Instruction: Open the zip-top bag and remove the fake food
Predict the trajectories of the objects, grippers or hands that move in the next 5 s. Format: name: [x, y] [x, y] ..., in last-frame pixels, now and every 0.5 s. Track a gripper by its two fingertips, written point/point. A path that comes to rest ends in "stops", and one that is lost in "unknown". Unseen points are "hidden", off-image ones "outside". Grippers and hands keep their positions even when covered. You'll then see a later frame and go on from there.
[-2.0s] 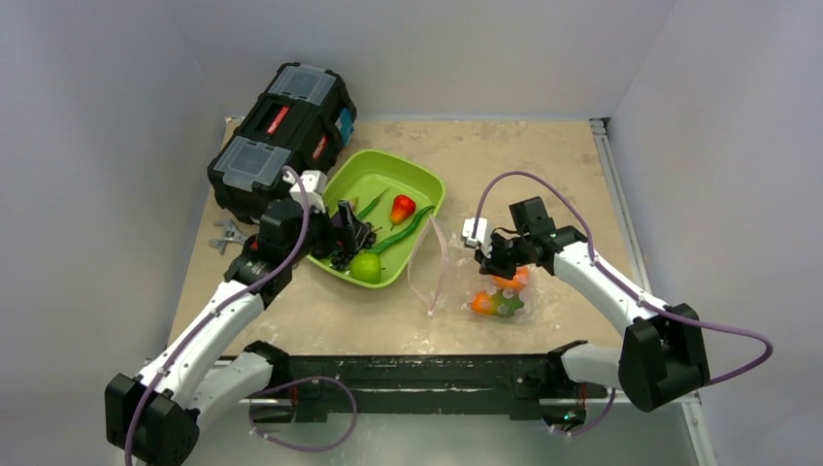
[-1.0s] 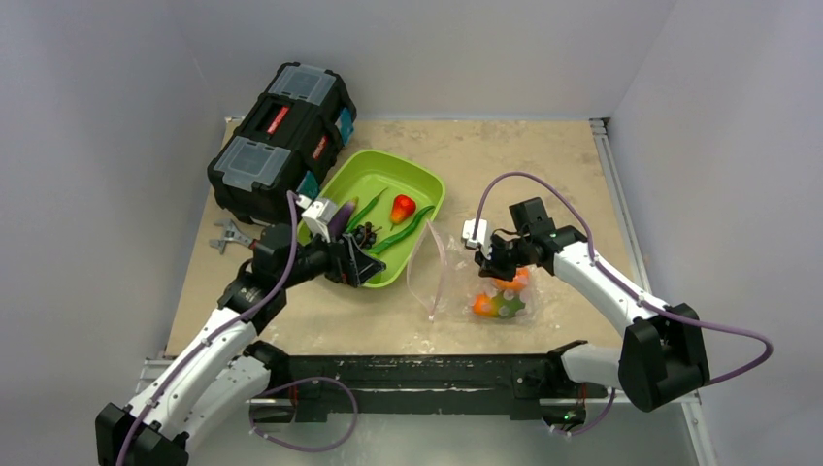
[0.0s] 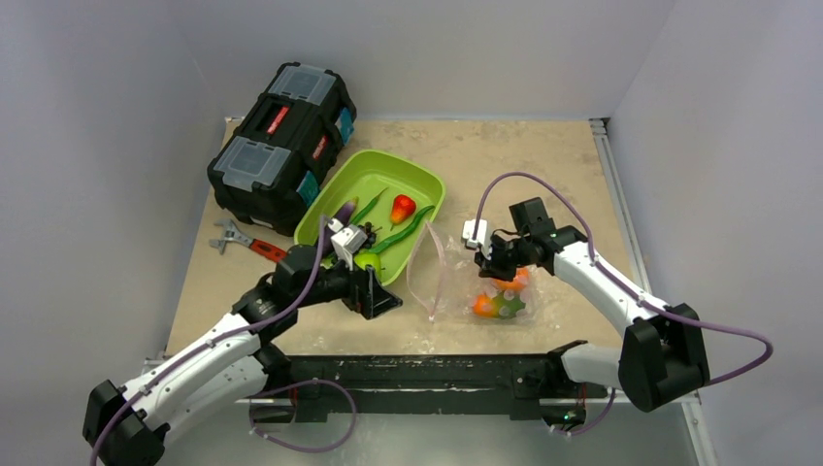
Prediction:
clear zip-top bag: [473, 274] [473, 274] [473, 274] [475, 276] [476, 277] [469, 279] [464, 281] [459, 281] stops
orange toy pumpkin: [512, 278] [512, 278] [511, 278] [508, 274] [502, 272] [487, 272] [475, 273] [467, 270] [458, 268] stops
orange-green toy mango: [498, 304] [498, 304] [499, 304] [499, 303] [498, 303] [490, 304] [484, 305] [479, 303] [474, 301] [477, 296] [482, 290]
robot's left gripper: [382, 285]/[401, 301] [400, 297]/[416, 312] [403, 273]/[412, 279] [414, 276]/[420, 281] [430, 284]/[435, 289] [437, 288]/[442, 293] [440, 289]/[446, 294] [444, 289]/[450, 295] [436, 283]/[449, 294] [432, 279]/[448, 286] [439, 274]/[454, 275]
robot's right gripper: [479, 274]/[479, 274] [482, 274]/[483, 267] [509, 263]/[514, 247] [530, 286]/[536, 265] [521, 274]/[521, 274] [495, 276]/[495, 272] [491, 276]/[491, 263] [483, 272]/[483, 270] [473, 274]/[473, 272] [468, 253]/[471, 239] [463, 264]/[470, 253]

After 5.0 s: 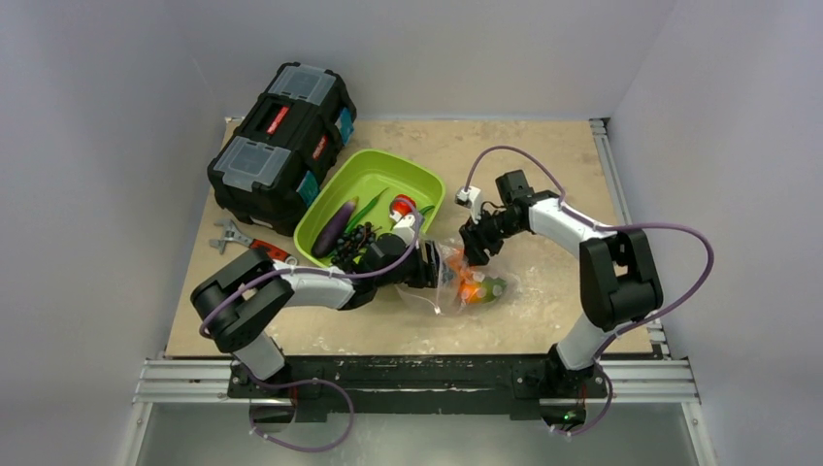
robot's left gripper: [440, 273]/[454, 274] [446, 264]/[457, 264] [445, 265]/[458, 264] [444, 265]/[451, 264] [453, 265]/[462, 264] [461, 258]/[463, 258] [441, 261]/[442, 261] [430, 265]/[430, 265] [436, 270]/[443, 272] [448, 274]/[461, 275] [448, 264]/[464, 262]
robot's right gripper: [463, 264]/[469, 254] [462, 258]/[466, 253] [463, 257]/[466, 252] [463, 258]/[466, 252] [465, 257]/[469, 251] [467, 254]/[471, 248] [467, 257]/[473, 246] [474, 266]/[481, 245] [473, 276]/[479, 255] [475, 276]/[478, 267] [477, 275]/[480, 267]

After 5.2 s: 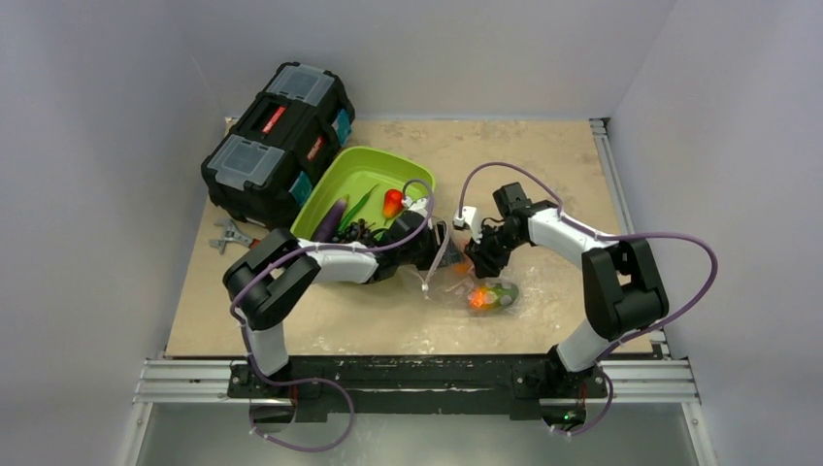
orange toy pumpkin: [460, 261] [462, 258] [464, 255] [463, 255] [455, 259] [446, 261] [447, 261] [447, 260] [436, 263] [416, 262] [396, 261]
orange-green toy mango: [492, 296] [495, 290] [497, 284] [498, 282] [496, 285] [486, 288] [491, 285] [499, 280] [512, 268] stops
robot's left gripper: [447, 261]/[463, 258] [448, 256]/[460, 254] [448, 256]/[462, 253] [455, 255]/[467, 253] [443, 256]/[454, 256] [432, 258]/[443, 260] [433, 260]/[443, 262] [433, 256]/[443, 258] [421, 259]/[431, 261] [401, 256]/[411, 259] [380, 258]/[391, 261]
robot's right gripper: [476, 276]/[479, 266] [478, 243]/[486, 224] [469, 236]/[480, 228] [469, 236]/[473, 232] [468, 240]/[478, 224] [478, 266]/[484, 233] [478, 266]/[485, 235] [481, 253]/[481, 253] [490, 241]/[490, 241] stops

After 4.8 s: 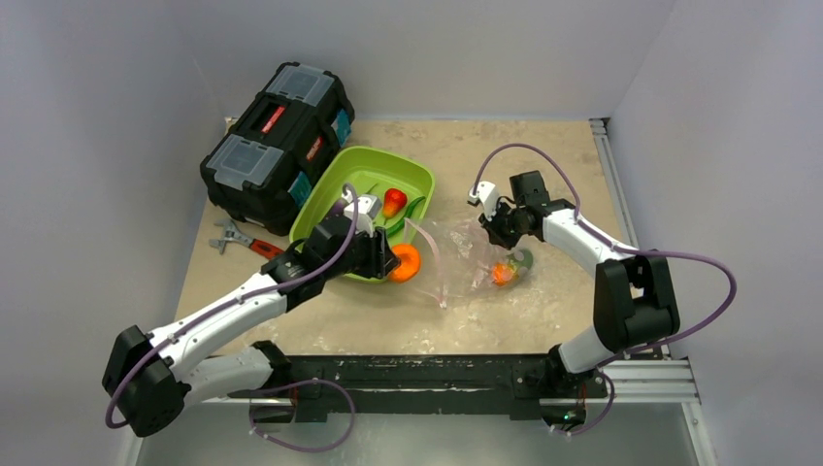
orange toy pumpkin: [403, 261] [382, 259] [363, 250] [349, 242] [341, 237] [340, 231] [344, 235] [346, 241] stops
robot's left gripper: [387, 258]/[398, 261] [366, 255]/[377, 259] [344, 245]/[357, 248] [329, 239]/[342, 241] [323, 235]/[336, 237] [321, 228]/[335, 229] [333, 223]/[353, 225] [326, 219]/[362, 221] [355, 246]/[381, 251] [375, 261]/[398, 272] [386, 262]/[404, 273]

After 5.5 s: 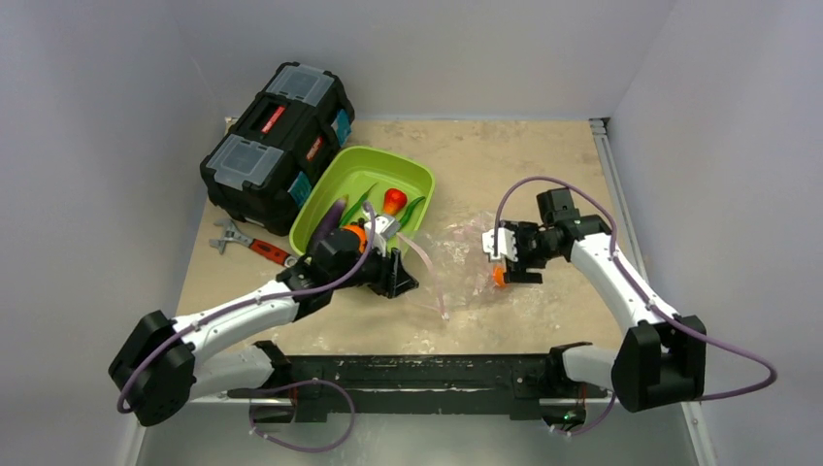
clear zip-top bag: [464, 265] [466, 263] [467, 261] [463, 263] [460, 263] [459, 263] [458, 264] [456, 262] [453, 259] [449, 256] [447, 252]
orange-green toy mango: [512, 270] [504, 269] [495, 268] [496, 263] [493, 259] [487, 258] [484, 255] [473, 250] [461, 243] [454, 239] [450, 236]
robot's left gripper: [409, 277]/[418, 284] [419, 288]/[428, 294] [431, 281]/[442, 287] [448, 279]/[461, 286] [450, 283]/[462, 287] [440, 284]/[443, 285] [437, 280]/[447, 285] [445, 272]/[456, 279] [441, 266]/[451, 269] stops
robot's right gripper: [512, 276]/[509, 245] [514, 275]/[511, 256] [494, 282]/[491, 259] [488, 271]/[488, 256] [486, 259]/[486, 259] [496, 269]/[496, 268] [499, 278]/[503, 254] [485, 272]/[490, 258] [479, 268]/[487, 244] [462, 247]/[476, 224] [489, 231]/[503, 203]

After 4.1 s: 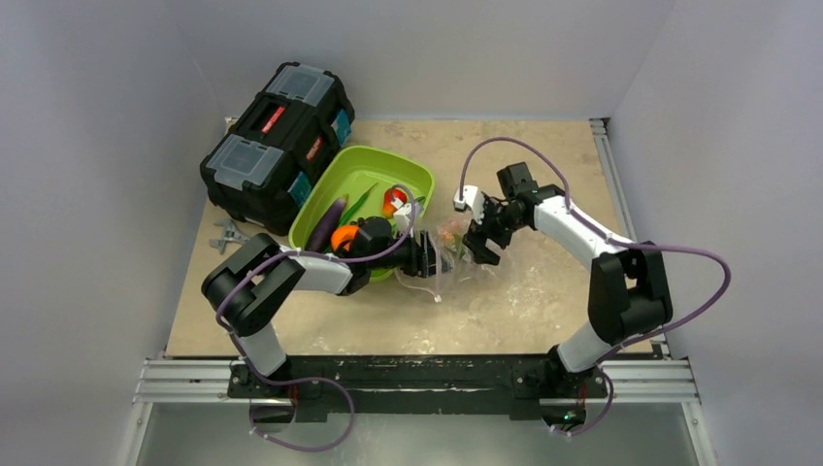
orange-green toy mango: [458, 241] [453, 238] [449, 236] [448, 236] [446, 236] [447, 241] [450, 252] [453, 257] stops
robot's left gripper: [441, 265]/[451, 268] [442, 265]/[452, 268] [441, 264]/[449, 266] [440, 264]/[449, 267] [439, 264]/[449, 267] [431, 259]/[444, 260] [433, 253]/[447, 247] [427, 258]/[441, 257] [427, 265]/[434, 265] [435, 261]/[444, 260] [430, 261]/[438, 259]
robot's right gripper: [475, 261]/[484, 233] [463, 248]/[477, 225] [480, 233]/[493, 206] [449, 253]/[461, 230] [456, 253]/[460, 241] [464, 255]/[467, 241] [469, 265]/[470, 251] [471, 265]/[472, 234] [451, 268]/[451, 238] [454, 269]/[456, 253] [456, 266]/[459, 251]

